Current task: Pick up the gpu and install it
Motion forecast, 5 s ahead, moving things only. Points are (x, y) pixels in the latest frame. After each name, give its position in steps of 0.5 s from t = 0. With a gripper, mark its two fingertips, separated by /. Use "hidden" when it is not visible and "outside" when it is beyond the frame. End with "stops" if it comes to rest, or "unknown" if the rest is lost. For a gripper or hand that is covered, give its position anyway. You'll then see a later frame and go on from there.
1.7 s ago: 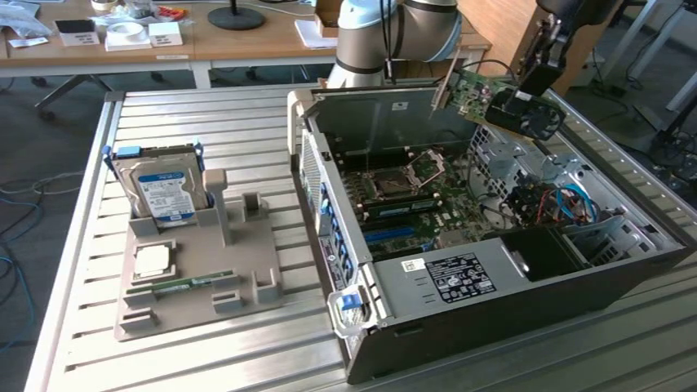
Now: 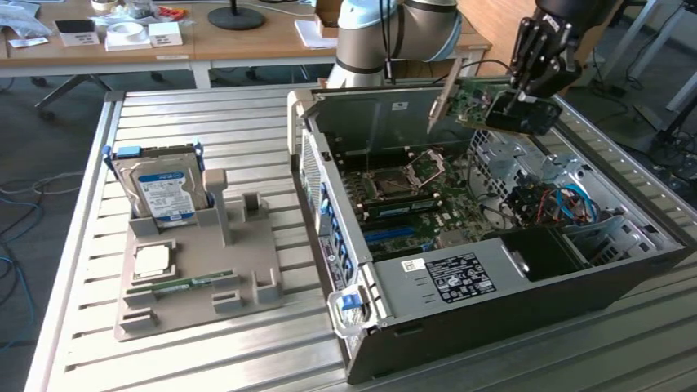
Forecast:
green graphics card with black cooler: (494, 106) (494, 106) (493, 107) (494, 108) (494, 109) (494, 110) (494, 112) (494, 114) (491, 116) (484, 118) (477, 121)
gripper: (510, 104)/(514, 112) (509, 105)/(514, 112) (509, 105)/(514, 113) (509, 105)/(514, 113) (509, 107)/(515, 115) (509, 109)/(515, 117) (508, 112)/(515, 120) (507, 115)/(514, 122) (507, 115)/(513, 123) (502, 115)/(508, 123) (493, 116)/(500, 124)

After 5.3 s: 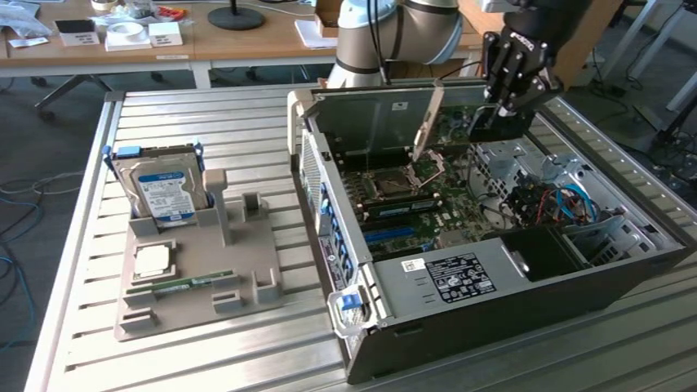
green graphics card with black cooler: (473, 122) (465, 126) (457, 131) (452, 136) (449, 139) (448, 140) (445, 144) (443, 149) (440, 153) (438, 158) (436, 163)
gripper: (487, 117)/(493, 125) (476, 120)/(482, 128) (471, 125)/(477, 133) (466, 131)/(471, 139) (462, 135)/(468, 143) (462, 135)/(468, 143) (459, 139)/(465, 147) (455, 144)/(461, 152) (454, 148)/(459, 157) (451, 154)/(456, 163) (448, 160)/(454, 169)

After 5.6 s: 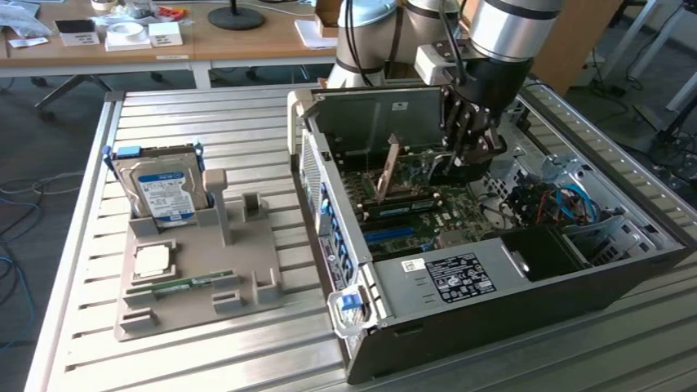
green graphics card with black cooler: (433, 169) (432, 172) (430, 175) (427, 178) (425, 181) (423, 184) (420, 188) (418, 192) (418, 192) (415, 194) (411, 197)
gripper: (447, 163)/(452, 172) (446, 166)/(451, 175) (444, 171)/(449, 179) (442, 172)/(447, 181) (438, 174)/(443, 183) (436, 179)/(441, 188) (435, 182)/(440, 191) (433, 185)/(438, 193) (431, 186)/(437, 194) (428, 187)/(433, 195) (423, 190)/(428, 198)

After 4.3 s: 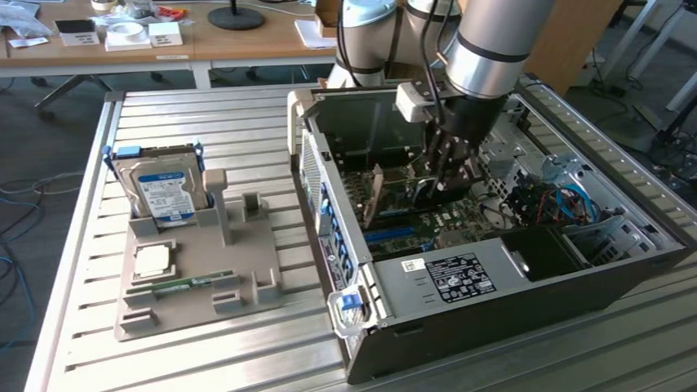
green graphics card with black cooler: (417, 193) (412, 196) (409, 198) (407, 200) (405, 203) (404, 203) (402, 205) stops
gripper: (430, 186)/(435, 195) (425, 188)/(430, 197) (422, 192)/(427, 200) (419, 193)/(424, 202) (416, 196)/(421, 204) (416, 197)/(420, 205) (413, 200)/(417, 208) stops

